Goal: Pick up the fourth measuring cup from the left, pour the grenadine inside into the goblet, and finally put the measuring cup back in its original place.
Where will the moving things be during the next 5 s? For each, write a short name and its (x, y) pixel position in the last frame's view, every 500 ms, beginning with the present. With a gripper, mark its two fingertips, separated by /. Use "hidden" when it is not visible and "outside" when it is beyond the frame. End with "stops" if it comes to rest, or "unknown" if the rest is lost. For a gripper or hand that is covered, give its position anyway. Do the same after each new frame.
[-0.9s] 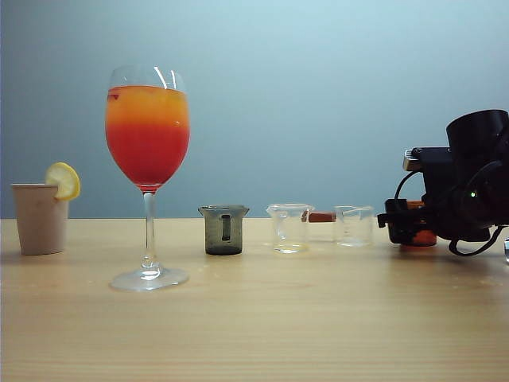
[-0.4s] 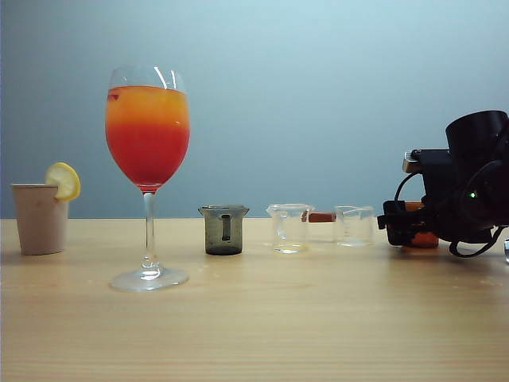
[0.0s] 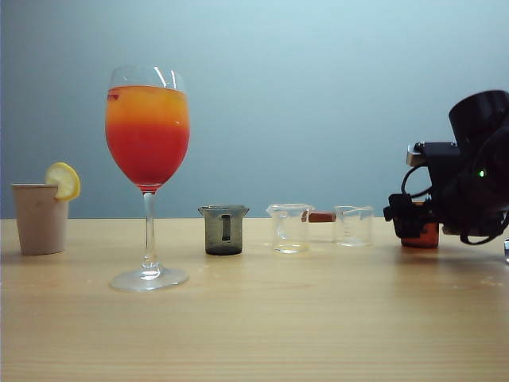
robot's left gripper: outside outside outside outside outside outside outside outside (20, 59)/(20, 59) (24, 107)/(24, 107) (32, 74)/(32, 74)
robot's right gripper: (398, 234)/(445, 234) (406, 232)/(454, 231) (418, 245)/(435, 247) (434, 238)/(435, 239) (395, 178)/(396, 178) (362, 101)/(362, 101) (343, 45)/(343, 46) (369, 47)/(370, 47) (418, 56)/(419, 56) (453, 85)/(454, 85) (453, 85)/(454, 85)

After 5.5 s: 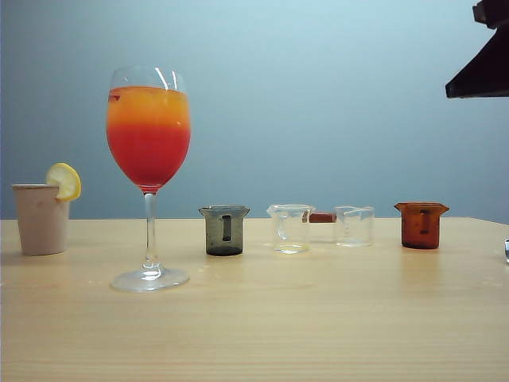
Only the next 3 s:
robot's right gripper: (453, 85)/(454, 85) (454, 90)/(455, 90) (454, 91)/(455, 92) (454, 91)/(455, 91) outside outside outside

